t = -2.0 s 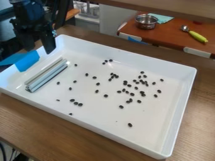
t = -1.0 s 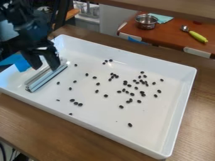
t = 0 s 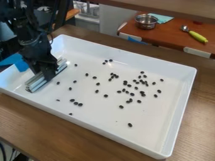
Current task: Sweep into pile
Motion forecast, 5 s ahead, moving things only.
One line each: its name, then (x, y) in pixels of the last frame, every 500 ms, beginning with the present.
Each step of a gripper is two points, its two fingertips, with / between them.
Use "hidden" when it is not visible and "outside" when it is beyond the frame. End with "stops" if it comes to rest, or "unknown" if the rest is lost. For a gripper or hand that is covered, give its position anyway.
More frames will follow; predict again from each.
silver aluminum bar: (46, 75) (45, 81) (46, 84) (60, 88) (80, 96) (101, 104) (134, 117) (145, 127) (118, 108) (84, 71) (70, 63)
black beans: (119, 86) (119, 86) (119, 86) (120, 85) (122, 86) (127, 89) (135, 94) (139, 101) (140, 102) stops
black robot gripper: (40, 76)/(49, 80) (38, 83)/(48, 87) (39, 86)/(50, 90) (54, 90)/(65, 94) (73, 97)/(84, 101) (94, 106)/(106, 110) (125, 117)/(139, 121) (136, 129)/(152, 134) (110, 108)/(125, 112) (76, 71)/(89, 74) (64, 62)/(75, 65)

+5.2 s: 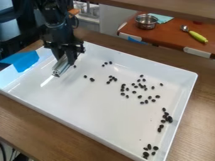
silver aluminum bar: (67, 62) (62, 61) (60, 64) (68, 66) (81, 68) (90, 71) (106, 76) (123, 84) (141, 92) (150, 100) (153, 108)
black beans: (140, 102) (140, 102) (140, 102) (141, 102) (141, 102) (142, 102) (144, 102) (148, 104) (156, 109) (162, 114) (167, 119)
black robot gripper: (61, 62)/(72, 65) (57, 62)/(67, 65) (56, 65)/(66, 68) (64, 66)/(74, 69) (77, 69)/(87, 72) (85, 71)/(95, 75) (102, 77)/(112, 81) (119, 84)/(130, 88) (136, 92)/(148, 97) (144, 99)/(157, 105) (147, 106)/(162, 111)

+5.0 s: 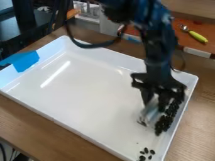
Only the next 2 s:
silver aluminum bar: (153, 108) (110, 66) (65, 55) (40, 64) (44, 72)
black robot gripper: (147, 106)/(162, 111) (102, 67)/(114, 70) (57, 56)/(69, 60) (34, 64)/(44, 68) (33, 71)/(47, 74)

